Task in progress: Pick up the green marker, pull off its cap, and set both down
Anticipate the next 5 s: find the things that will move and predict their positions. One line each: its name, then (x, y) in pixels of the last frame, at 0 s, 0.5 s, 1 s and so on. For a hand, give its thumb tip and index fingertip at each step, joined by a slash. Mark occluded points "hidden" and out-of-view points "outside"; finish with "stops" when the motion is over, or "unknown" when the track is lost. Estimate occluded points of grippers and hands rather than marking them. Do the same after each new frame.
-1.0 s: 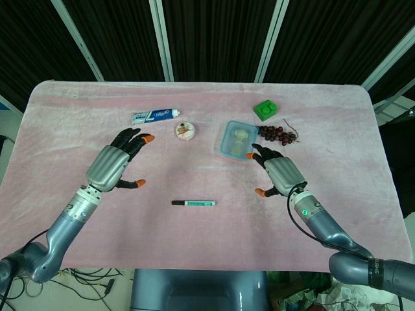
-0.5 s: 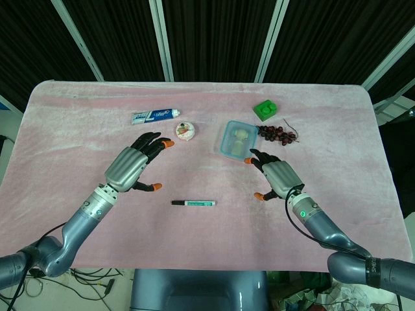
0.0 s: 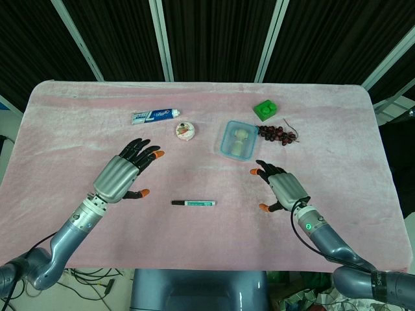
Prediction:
green marker: (197, 203) (197, 203) (197, 203) (197, 203) (197, 203) (197, 203) (205, 201) (221, 189) (219, 176) (213, 181) (211, 183)
black marker cap: (178, 203) (178, 203) (178, 203) (178, 203) (178, 201) (178, 201) (186, 200) (200, 186) (196, 173) (191, 179) (189, 181)
left robot hand: (149, 190)/(164, 153) (104, 192)/(108, 150) (99, 193)/(104, 152) (97, 191)/(101, 150) (96, 189)/(99, 149) (95, 189)/(98, 148) (99, 190)/(103, 149) (128, 189)/(137, 152) (176, 192)/(185, 163) (185, 185)/(193, 165) (186, 184)/(192, 171)
right robot hand: (259, 205)/(250, 172) (241, 218)/(233, 192) (219, 208)/(215, 192) (213, 208)/(210, 195) (208, 208)/(207, 200) (207, 208)/(207, 202) (216, 205)/(217, 200) (233, 193)/(233, 187) (231, 181)/(232, 174) (226, 186)/(226, 179) (223, 187)/(224, 180)

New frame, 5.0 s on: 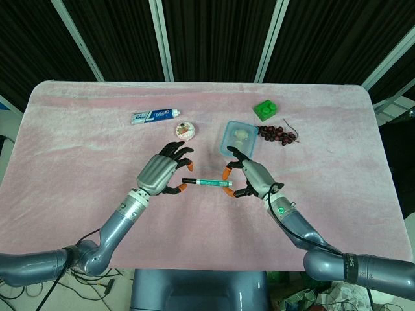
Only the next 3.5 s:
green marker: (211, 183) (211, 183) (212, 183) (217, 182) (224, 183) (227, 193) stops
black marker cap: (189, 181) (189, 180) (189, 180) (184, 178) (163, 176) (139, 174) (136, 165) (136, 165)
left robot hand: (186, 184)/(192, 171) (191, 183)/(194, 175) (190, 182)/(191, 177) (183, 180)/(184, 175) (162, 178)/(163, 173) (139, 182)/(141, 170) (138, 192)/(142, 155) (134, 187)/(137, 146)
right robot hand: (223, 187)/(224, 180) (223, 188)/(224, 182) (224, 188)/(225, 182) (229, 187)/(229, 180) (235, 188)/(236, 182) (237, 197)/(238, 191) (239, 201)/(238, 184) (253, 198)/(255, 157)

